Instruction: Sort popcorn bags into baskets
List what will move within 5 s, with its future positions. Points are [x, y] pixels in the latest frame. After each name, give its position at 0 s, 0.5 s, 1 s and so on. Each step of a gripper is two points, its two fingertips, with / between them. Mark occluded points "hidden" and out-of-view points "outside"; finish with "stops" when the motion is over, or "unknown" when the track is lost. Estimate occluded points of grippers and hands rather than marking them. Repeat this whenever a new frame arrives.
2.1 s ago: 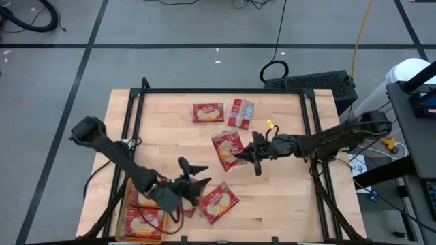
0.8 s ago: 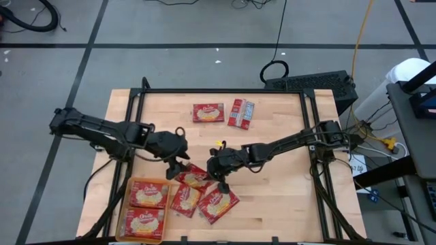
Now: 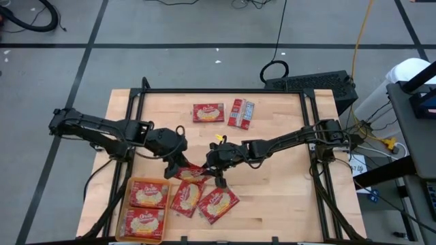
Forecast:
red popcorn bag: [193, 174] [166, 181] [147, 189] [142, 191] [146, 194] stops
robot's left gripper: [189, 166]/[189, 167] [164, 171]/[164, 172] [144, 178]/[144, 179] [139, 181]/[140, 182] [135, 176]/[139, 180] [134, 180]/[139, 187] [138, 193]/[139, 195] [141, 193]/[141, 195] [150, 173]/[151, 175] [163, 153]/[165, 157] [177, 156]/[180, 161]
robot's right gripper: [200, 172]/[200, 168] [209, 164]/[210, 154] [225, 161]/[227, 152] [227, 162]/[228, 152] [225, 161]/[226, 152] [226, 165]/[226, 155] [226, 164]/[226, 155] [224, 157]/[225, 147] [228, 119]/[232, 111] [240, 126]/[245, 118] [239, 129]/[243, 123]

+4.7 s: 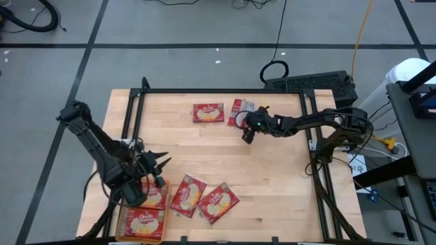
red popcorn bag: [240, 114] [239, 113] [242, 118] [238, 129] [238, 136] [237, 137] [231, 137] [224, 138] [217, 139] [224, 134] [223, 137]
robot's left gripper: [169, 153]/[172, 158] [179, 152]/[181, 157] [182, 144]/[185, 149] [203, 139]/[206, 147] [225, 131]/[229, 144] [230, 137]/[230, 137] [213, 136]/[213, 137] [213, 140]/[213, 140] [212, 140]/[213, 141] [208, 134]/[211, 143] [210, 139]/[212, 147]
robot's right gripper: [240, 127]/[245, 119] [239, 130]/[242, 125] [240, 129]/[240, 129] [242, 129]/[242, 129] [242, 133]/[242, 133] [242, 133]/[242, 133] [237, 135]/[239, 129] [220, 143]/[223, 133] [222, 138]/[222, 138] [230, 128]/[230, 128] [231, 139]/[231, 139]

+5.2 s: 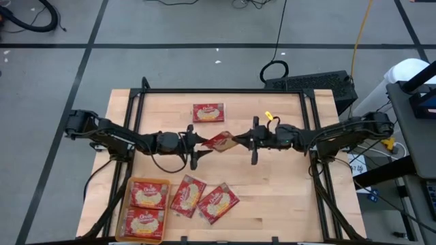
red popcorn bag: [221, 142] [215, 147] [194, 166] [158, 202] [142, 222] stops
robot's left gripper: [212, 142]/[213, 151] [209, 145]/[209, 147] [180, 160]/[180, 160] [145, 201]/[145, 202] [129, 218]/[129, 220] [131, 217]/[131, 220] [135, 213]/[135, 217] [149, 201]/[147, 212] [148, 210]/[148, 211] [148, 218]/[148, 218] [167, 166]/[167, 167]
robot's right gripper: [232, 138]/[232, 138] [232, 138]/[232, 138] [233, 144]/[233, 138] [234, 146]/[234, 140] [234, 146]/[234, 140] [234, 146]/[234, 140] [234, 146]/[234, 140] [234, 146]/[235, 140] [235, 147]/[235, 141] [234, 147]/[235, 141] [216, 131]/[218, 125]

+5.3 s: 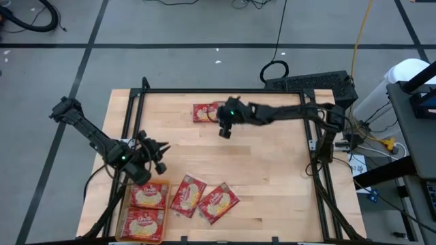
red popcorn bag: [208, 112] [208, 112] [208, 113] [208, 113] [208, 114] [208, 114] [207, 118] [205, 125] [203, 132] [201, 140] [200, 144]
robot's left gripper: [169, 144]/[171, 147] [176, 138]/[179, 142] [186, 143]/[189, 147] [188, 142]/[191, 146] [188, 144]/[191, 148] [191, 144]/[194, 148] [192, 144]/[195, 149] [192, 139]/[195, 143] [190, 131]/[194, 143] [182, 132]/[184, 142] [186, 137]/[187, 145]
robot's right gripper: [216, 121]/[217, 116] [219, 103]/[222, 96] [219, 108]/[223, 104] [223, 117]/[226, 113] [225, 114]/[230, 109] [221, 112]/[227, 107] [222, 117]/[222, 116] [220, 127]/[220, 127] [216, 131]/[216, 131] [213, 134]/[213, 134] [211, 136]/[211, 136]

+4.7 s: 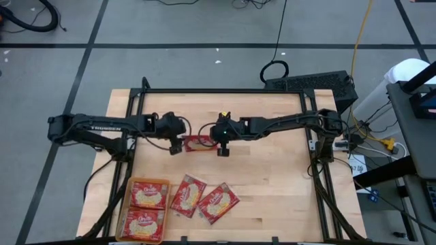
red popcorn bag: [200, 143] [198, 145] [187, 152] [161, 172] [146, 187] [145, 194] stops
robot's left gripper: [183, 130]/[185, 139] [185, 140]/[185, 145] [173, 150]/[173, 150] [144, 168]/[144, 168] [131, 182]/[131, 182] [130, 185]/[131, 188] [137, 176]/[139, 185] [164, 159]/[167, 166] [172, 148]/[175, 155] [168, 143]/[172, 148] [169, 141]/[173, 146]
robot's right gripper: [212, 135]/[212, 135] [210, 137]/[210, 137] [211, 142]/[211, 139] [220, 152]/[220, 145] [225, 157]/[225, 150] [223, 156]/[223, 149] [222, 157]/[222, 150] [217, 166]/[217, 159] [190, 175]/[191, 166] [186, 177]/[186, 167] [187, 185]/[186, 176]

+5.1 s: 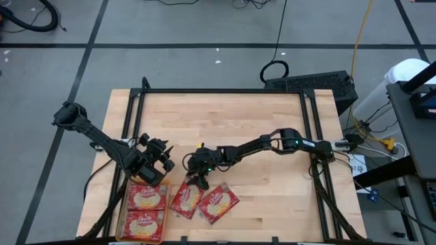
red popcorn bag: [187, 198] [189, 189] [201, 171] [213, 156] [215, 158] [216, 158] [208, 163] [179, 185] [148, 214] [138, 227] [138, 227]
robot's left gripper: [169, 141]/[173, 146] [170, 142]/[175, 147] [185, 150]/[189, 158] [197, 145]/[201, 158] [208, 148]/[210, 158] [209, 148]/[210, 160] [205, 157]/[205, 158] [177, 173]/[177, 173] [144, 207]/[144, 207] [137, 218]/[136, 220] [139, 214]/[139, 219]
robot's right gripper: [187, 185]/[186, 178] [188, 173]/[188, 173] [202, 151]/[202, 151] [218, 148]/[218, 148] [221, 150]/[221, 150] [221, 150]/[221, 150] [220, 150]/[220, 149] [221, 149]/[221, 144] stops

